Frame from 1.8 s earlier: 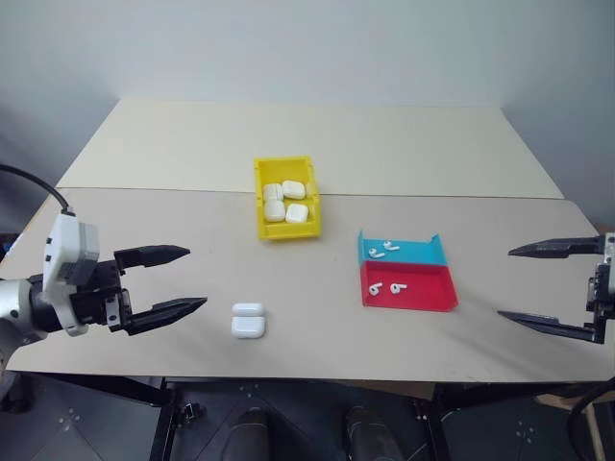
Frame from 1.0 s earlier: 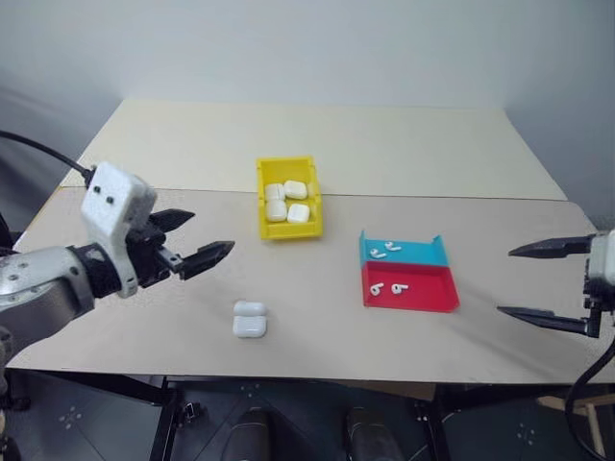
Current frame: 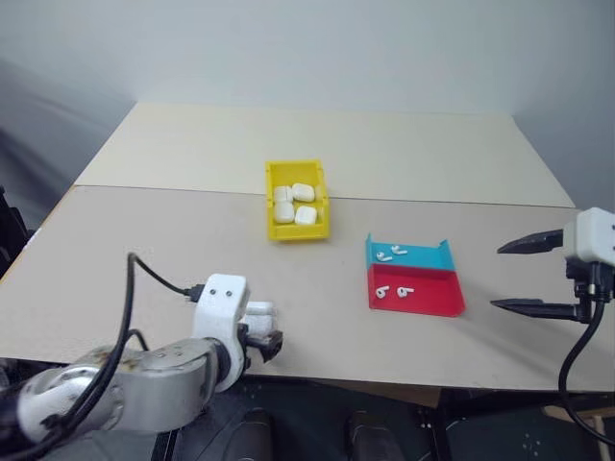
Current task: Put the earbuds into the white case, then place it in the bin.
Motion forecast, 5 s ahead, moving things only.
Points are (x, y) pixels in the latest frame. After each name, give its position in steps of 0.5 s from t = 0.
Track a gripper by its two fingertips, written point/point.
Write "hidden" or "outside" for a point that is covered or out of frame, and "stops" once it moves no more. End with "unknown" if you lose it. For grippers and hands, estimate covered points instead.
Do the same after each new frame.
white earbud charging case: (255, 320) (255, 320) (255, 320) (255, 320) (255, 320) (238, 284) (243, 220) (298, 241) (305, 291) (304, 308) (308, 313)
left gripper: (240, 328)/(280, 336) (238, 327)/(279, 332) (235, 325)/(278, 328) (235, 325)/(276, 329) (237, 326)/(273, 329) (222, 291)/(255, 296) (230, 223)/(263, 236) (291, 231)/(316, 263) (303, 272)/(322, 318) (304, 286)/(320, 337) (307, 290)/(322, 342)
right gripper: (496, 252)/(489, 302) (499, 262)/(492, 312) (503, 273)/(494, 323) (505, 273)/(494, 321) (505, 277)/(493, 325) (502, 270)/(490, 319) (479, 251)/(467, 301) (441, 248)/(430, 298) (419, 265)/(413, 304) (404, 274)/(405, 302) (396, 276)/(399, 297)

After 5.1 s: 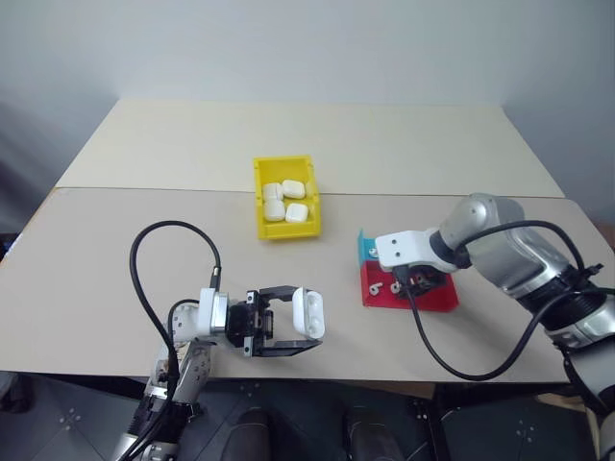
white earbud charging case: (308, 313) (308, 313) (310, 310) (315, 298) (319, 285) (332, 270) (350, 262) (351, 261) (351, 264) (323, 306) (318, 317)
white earbud: (399, 288) (399, 288) (399, 288) (400, 255) (400, 222) (402, 198) (381, 210) (362, 230) (358, 245) (332, 293) (325, 305)
left gripper: (307, 290)/(323, 342) (307, 290)/(323, 341) (308, 288)/(323, 337) (313, 276)/(329, 327) (317, 264)/(335, 316) (330, 248)/(351, 306) (346, 240)/(368, 302) (347, 239)/(370, 300) (347, 241)/(368, 302) (322, 280)/(336, 339) (317, 292)/(330, 348)
right gripper: (395, 277)/(398, 296) (394, 279)/(397, 295) (394, 283)/(396, 293) (395, 249)/(394, 262) (395, 215)/(393, 230) (397, 187)/(393, 207) (373, 197)/(372, 220) (355, 217)/(354, 239) (351, 216)/(349, 255) (391, 183)/(387, 216) (385, 207)/(384, 228)

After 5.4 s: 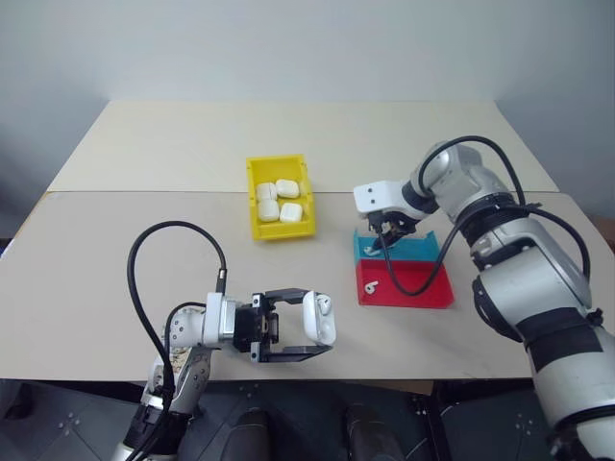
white earbud charging case: (319, 318) (322, 315) (324, 314) (324, 313) (324, 311) (329, 301) (350, 269) (366, 252) (365, 255) stops
white earbud: (325, 305) (328, 301) (330, 301) (329, 300) (329, 297) (334, 287) (354, 255) (370, 239) stops
white earbud: (370, 252) (370, 252) (370, 252) (370, 252) (370, 252) (372, 219) (420, 178) (420, 222) (385, 249) (377, 257) (372, 259)
left gripper: (319, 295)/(332, 348) (322, 291)/(337, 344) (324, 290)/(338, 343) (323, 289)/(338, 342) (323, 287)/(338, 340) (327, 278)/(344, 329) (344, 250)/(368, 301) (358, 236)/(384, 288) (359, 237)/(384, 290) (358, 238)/(383, 291) (355, 236)/(379, 288)
right gripper: (369, 240)/(373, 250) (365, 242)/(368, 254) (364, 243)/(368, 255) (365, 245)/(368, 255) (365, 246)/(367, 254) (369, 214)/(368, 223) (420, 169)/(415, 185) (417, 210)/(414, 233) (382, 236)/(380, 260) (375, 245)/(371, 268) (371, 244)/(369, 276)

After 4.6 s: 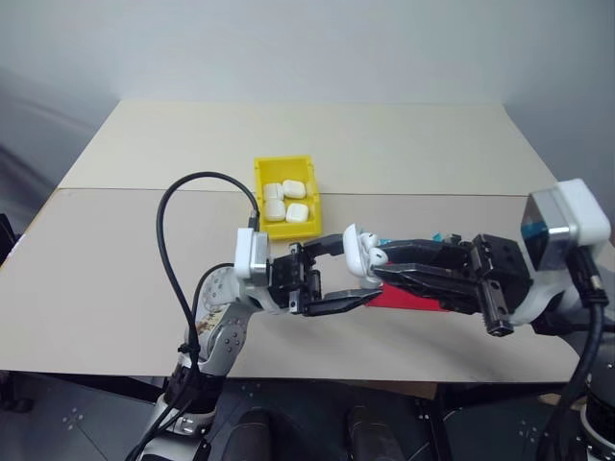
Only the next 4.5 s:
white earbud charging case: (363, 255) (360, 251) (364, 253) (371, 252) (364, 231) (356, 210) (327, 149) (315, 169) (303, 189) (299, 201)
left gripper: (357, 238)/(382, 291) (354, 235)/(378, 287) (358, 237)/(381, 287) (365, 235)/(385, 283) (354, 217)/(378, 259) (344, 198)/(371, 235) (310, 140)/(344, 160) (287, 142)/(324, 156) (265, 144)/(304, 152) (240, 149)/(282, 158)
right gripper: (375, 247)/(371, 270) (370, 243)/(368, 278) (379, 205)/(380, 236) (360, 183)/(359, 194) (368, 169)/(367, 178) (376, 155)/(375, 161) (392, 154)/(391, 160) (394, 175)/(393, 180) (395, 196)/(395, 200) (406, 227)/(406, 230)

